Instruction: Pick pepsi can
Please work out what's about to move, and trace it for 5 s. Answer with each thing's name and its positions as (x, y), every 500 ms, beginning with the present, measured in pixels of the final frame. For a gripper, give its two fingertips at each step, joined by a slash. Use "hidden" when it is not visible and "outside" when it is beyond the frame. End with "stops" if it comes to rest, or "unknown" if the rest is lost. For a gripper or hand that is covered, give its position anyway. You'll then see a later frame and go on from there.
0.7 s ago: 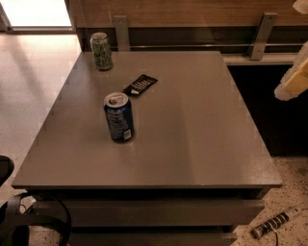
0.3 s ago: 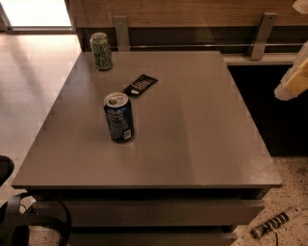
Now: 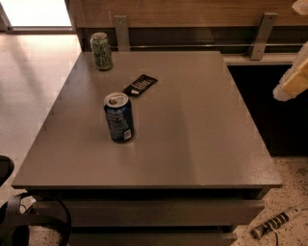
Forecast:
robot gripper: (276, 95)/(294, 7) (257, 107)/(273, 30) (239, 115)/(253, 46) (223, 122)/(232, 57) (201, 129)/(209, 67) (176, 137)/(185, 77) (152, 145)/(161, 87) (137, 146)/(146, 88) (123, 138)/(131, 95) (114, 130)/(120, 103) (113, 131)/(119, 104)

